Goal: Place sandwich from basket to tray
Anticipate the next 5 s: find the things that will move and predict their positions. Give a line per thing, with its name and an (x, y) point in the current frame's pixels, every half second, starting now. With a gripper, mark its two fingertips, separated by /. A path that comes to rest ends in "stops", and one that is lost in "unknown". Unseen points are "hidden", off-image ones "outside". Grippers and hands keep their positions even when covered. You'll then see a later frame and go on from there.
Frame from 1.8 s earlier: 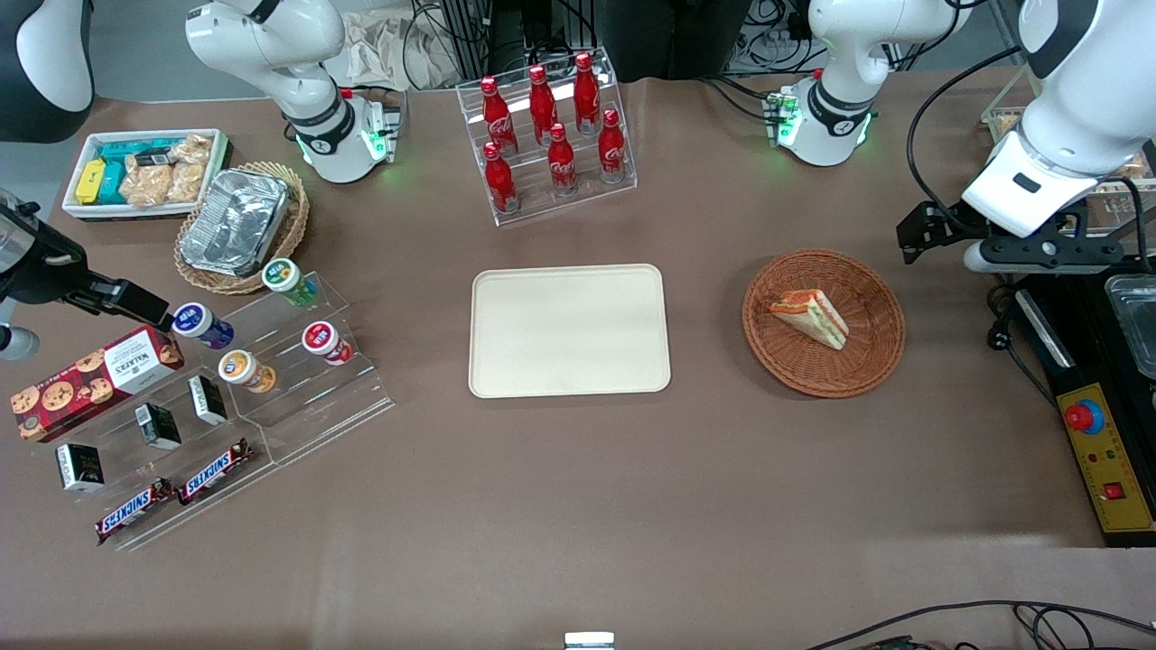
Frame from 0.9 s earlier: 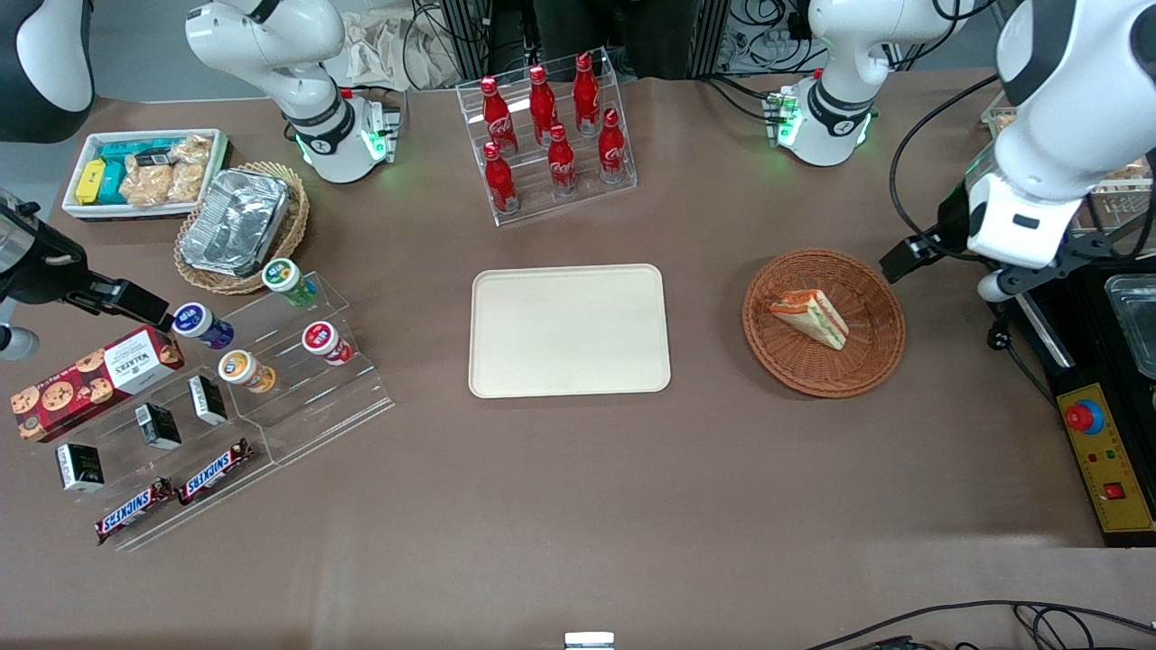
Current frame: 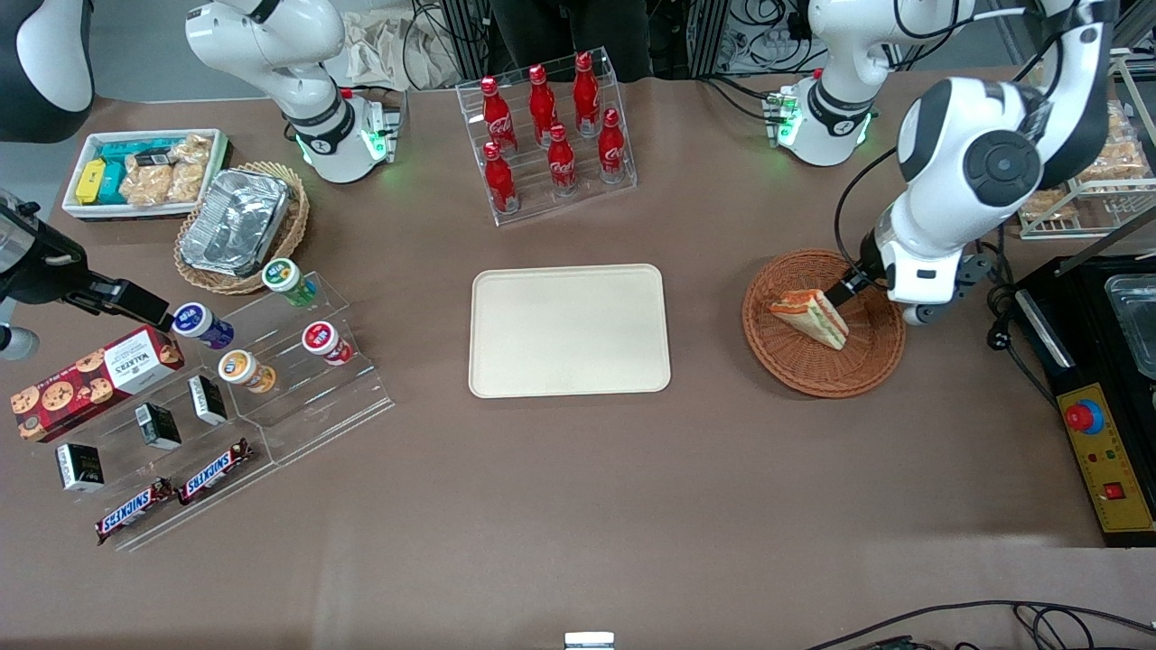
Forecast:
wrapped triangular sandwich: (811, 318) (811, 318) (811, 318) (811, 318) (811, 318) (811, 318) (810, 318) (812, 320) (825, 315) (823, 299) (767, 291)
gripper: (835, 298)/(875, 262) (824, 311)/(855, 273) (817, 317)/(846, 281) (811, 325)/(838, 288) (803, 329)/(830, 293) (795, 333)/(823, 298) (793, 335)/(819, 303) (801, 328)/(812, 315) (818, 314)/(825, 307) (830, 286)/(840, 280) (754, 263)/(767, 262)

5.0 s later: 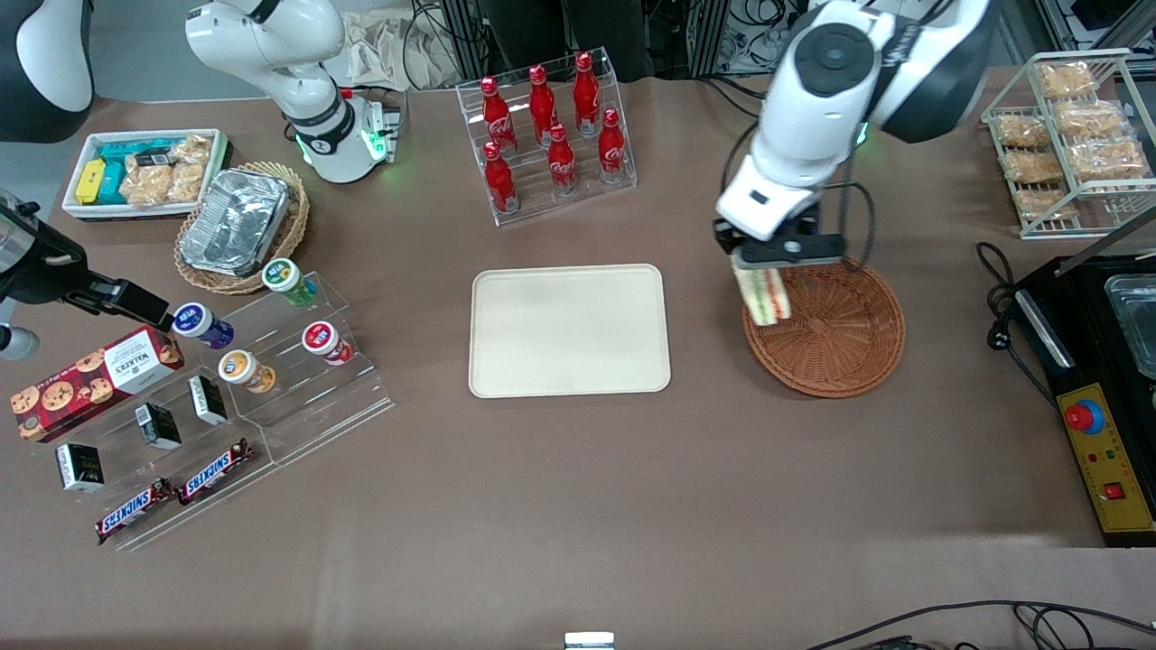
wrapped triangular sandwich: (762, 291) (702, 297) (664, 311) (647, 322) stops
gripper: (746, 262)/(759, 261) (678, 261)/(691, 262) (653, 287)/(665, 289) (636, 298)/(646, 300) (636, 311)/(646, 313) (629, 312)/(659, 317) (632, 312)/(681, 315) (690, 332)/(750, 329) (782, 343)/(847, 336) (878, 299)/(947, 297) (896, 278)/(968, 277)

